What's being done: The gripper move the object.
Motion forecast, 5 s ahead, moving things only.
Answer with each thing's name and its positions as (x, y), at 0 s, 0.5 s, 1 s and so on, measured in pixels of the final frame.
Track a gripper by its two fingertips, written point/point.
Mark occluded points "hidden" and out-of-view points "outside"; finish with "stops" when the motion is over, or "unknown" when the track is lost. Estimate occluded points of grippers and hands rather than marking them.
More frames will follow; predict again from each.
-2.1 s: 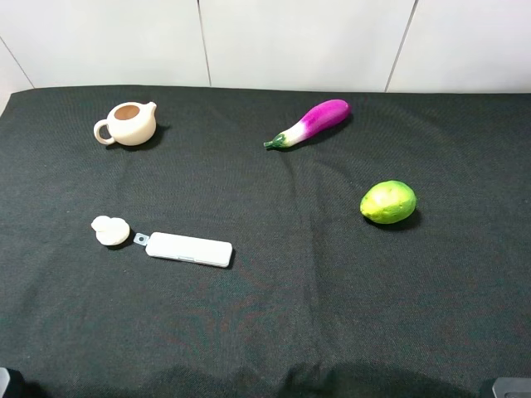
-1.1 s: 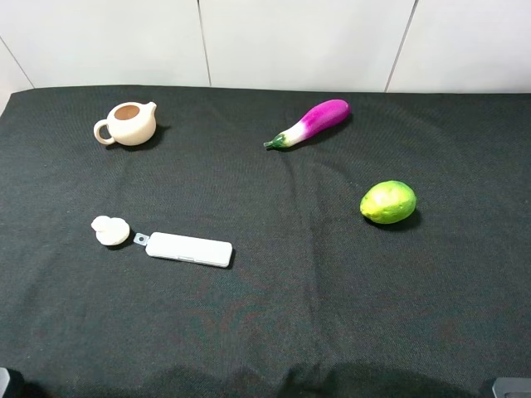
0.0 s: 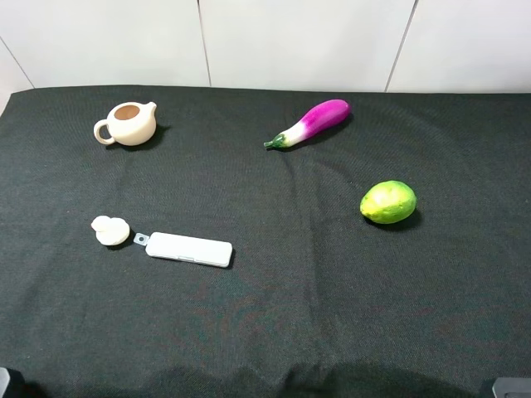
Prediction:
black robot gripper: outside outside outside (514, 80)/(529, 98) (485, 83)/(529, 104) (453, 98)/(526, 125) (427, 116)/(498, 157) (405, 139)/(471, 180) (389, 161)/(449, 198) (378, 172)/(436, 207) (369, 179)/(426, 214)

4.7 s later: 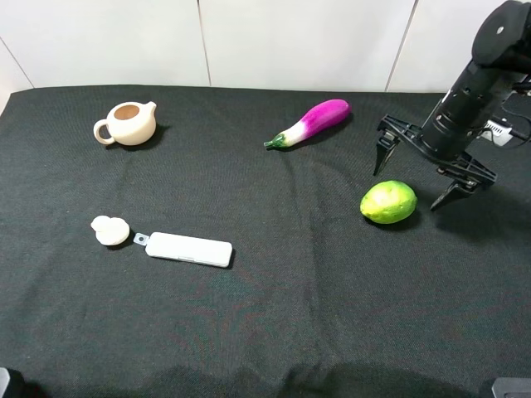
black robot gripper: (374, 175)/(431, 210) (367, 182)/(423, 216) (362, 185)/(418, 220) (358, 192)/(414, 226) (355, 196)/(411, 229) (355, 198)/(410, 230) (356, 200)/(411, 231) (356, 201)/(411, 231) (357, 201)/(411, 231) (358, 202)/(410, 229) (360, 203)/(408, 227)

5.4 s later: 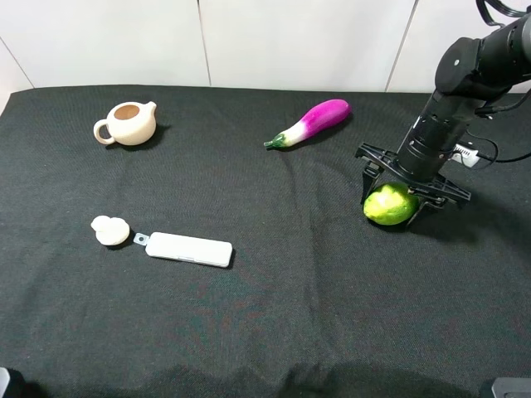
green papaya-like fruit: (391, 204) (401, 166) (412, 129) (422, 91) (423, 87) (424, 84) (425, 81) (396, 95) (378, 113) (364, 126) (356, 131)
black robot gripper: (362, 203)/(407, 226) (370, 170)/(418, 188) (378, 137)/(429, 151) (386, 104)/(439, 113) (388, 101)/(440, 106) (390, 100)/(440, 100) (392, 99)/(441, 93) (368, 111)/(409, 108) (352, 129)/(390, 126) (339, 141)/(375, 137) (332, 144)/(368, 141)

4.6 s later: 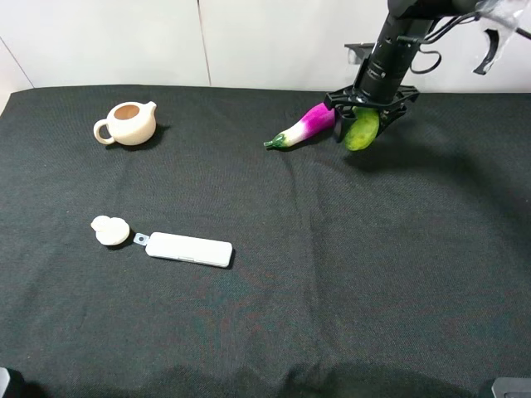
green papaya-like fruit: (362, 128) (355, 131) (348, 135) (342, 138) (340, 137) stops
black robot gripper: (337, 142)/(373, 138) (331, 145)/(367, 141) (326, 148)/(360, 144) (321, 150)/(355, 146) (318, 152)/(357, 146) (316, 153)/(359, 146) (314, 153)/(359, 145) (314, 129)/(362, 122) (337, 78)/(391, 67) (418, 67)/(462, 66) (499, 70)/(529, 81)

